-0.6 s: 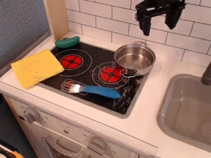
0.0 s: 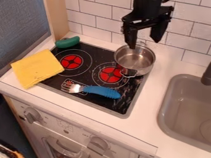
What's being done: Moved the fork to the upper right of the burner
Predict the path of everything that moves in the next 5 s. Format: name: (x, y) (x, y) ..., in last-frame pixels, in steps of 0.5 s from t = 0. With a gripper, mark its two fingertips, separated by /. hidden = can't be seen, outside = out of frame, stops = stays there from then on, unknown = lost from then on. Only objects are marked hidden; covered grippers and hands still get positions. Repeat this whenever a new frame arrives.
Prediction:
blue-handled fork: (92, 90) (92, 90) (92, 91) (92, 91) (92, 91) (91, 93) (90, 88) (89, 71) (91, 50) (86, 38) (94, 45)
black robot gripper: (132, 48)/(157, 42) (120, 65)/(139, 56) (108, 82)/(122, 70) (96, 99)/(104, 85) (96, 103)/(102, 89) (94, 103)/(101, 90) (91, 97)/(100, 85) (90, 79)/(101, 69) (91, 58)/(103, 52) (88, 46)/(98, 41) (95, 53)/(105, 47)

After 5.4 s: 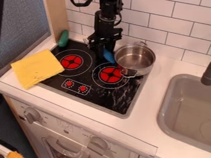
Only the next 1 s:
black robot gripper: (100, 58)/(110, 52) (100, 60)/(114, 53) (98, 59)/(115, 54)

